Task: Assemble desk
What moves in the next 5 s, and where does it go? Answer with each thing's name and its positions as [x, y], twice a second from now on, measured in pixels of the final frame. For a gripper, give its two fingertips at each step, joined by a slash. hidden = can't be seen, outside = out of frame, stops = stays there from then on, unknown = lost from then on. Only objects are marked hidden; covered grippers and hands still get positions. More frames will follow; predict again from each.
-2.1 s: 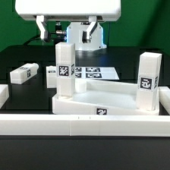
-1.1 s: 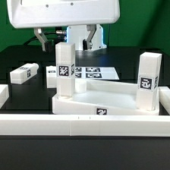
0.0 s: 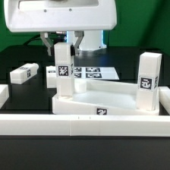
white desk leg: [65, 70] [69, 71] [76, 72] [78, 72] [78, 72] [78, 72] [78, 72] [79, 72] [79, 72] [79, 72] [80, 73]
white desk leg: [148, 82] [154, 79] [159, 75] stops
white desk top: [107, 99] [111, 98] [116, 97] stops
gripper: [56, 55]/[71, 55] [60, 55]/[72, 56] [71, 55]/[77, 57] [72, 55]/[78, 58] [70, 57]/[91, 60] [65, 59]/[95, 60] [62, 60]/[96, 59] [69, 60]/[88, 59] [71, 60]/[86, 59] [72, 59]/[85, 61] [76, 59]/[83, 62]

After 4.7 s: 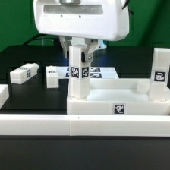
gripper: [73, 59]/[84, 61] [76, 59]/[83, 62] [71, 58]/[94, 63] [67, 60]/[98, 61] [65, 62]/[98, 61] [67, 63]/[95, 60] [74, 63]/[88, 61] [72, 63]/[87, 63] [73, 62]/[84, 64] [73, 62]/[82, 64] [66, 62]/[91, 66]

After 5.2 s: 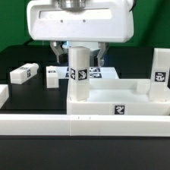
gripper: [65, 63]/[95, 65] [63, 65]/[97, 63] [62, 66]/[93, 62] [70, 65]/[84, 63] [70, 65]/[85, 64] [71, 64]/[85, 65] [76, 64]/[85, 66] [77, 64]/[84, 67] [68, 64]/[95, 67] [65, 66]/[97, 66] [63, 68]/[95, 66]

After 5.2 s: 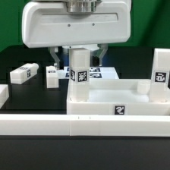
white desk leg: [79, 75] [79, 75] [79, 75] [78, 75] [79, 75] [79, 75] [79, 75] [79, 75] [77, 75] [75, 75] [73, 75]
white desk leg: [161, 75] [160, 75] [160, 75] [160, 75] [160, 75] [160, 75] [160, 75] [160, 75] [159, 76] [157, 76] [156, 78]
white desk top: [118, 97] [117, 98] [117, 98] [117, 97] [117, 97] [117, 97] [117, 97] [117, 97] [116, 98] [114, 98] [114, 98]
gripper: [62, 68]/[93, 65] [70, 68]/[84, 66] [70, 67]/[85, 67] [72, 66]/[86, 67] [76, 66]/[85, 68] [72, 65]/[90, 69] [65, 66]/[96, 68] [58, 69]/[91, 67] [60, 69]/[86, 67] [66, 69]/[81, 67] [64, 68]/[79, 68]

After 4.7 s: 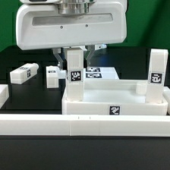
white desk leg: [75, 75] [71, 75] [66, 74] stops
white desk leg: [157, 76] [156, 78] [151, 83] [149, 83] stops
white desk top: [114, 98] [113, 99] [108, 100] stops
gripper: [66, 69]/[81, 67] [64, 68]/[79, 68] [61, 67]/[73, 69] [59, 66]/[72, 69] [74, 50]/[96, 54] [84, 47]/[106, 51] [90, 49]/[109, 53] [92, 53]/[110, 59] [104, 58]/[107, 66] [111, 59]/[108, 68] [113, 69]/[109, 80]

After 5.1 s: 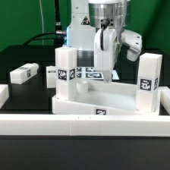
white desk leg: [66, 74] [66, 74] [67, 75] [74, 76] [78, 78] [82, 79] [88, 80] [106, 79] [132, 78] [144, 74] [149, 71]
white desk leg: [149, 83] [149, 83] [150, 82] [158, 80] [157, 77] [155, 74] [153, 70] [150, 65] [147, 61] [137, 58] [127, 57]
white desk top: [108, 99] [108, 99] [109, 99] [115, 100] [112, 99] [110, 97] [108, 96] [109, 94] [115, 93] [115, 92] [115, 91]
gripper: [112, 70]/[109, 81] [109, 77]/[107, 89] [105, 80]/[105, 87] [103, 83]/[103, 85] [103, 83]/[103, 84] [91, 83]/[91, 84] [81, 82]/[82, 83] [77, 82]/[79, 83] [85, 87]/[87, 87] [84, 87]/[87, 87] [84, 90]/[87, 90]

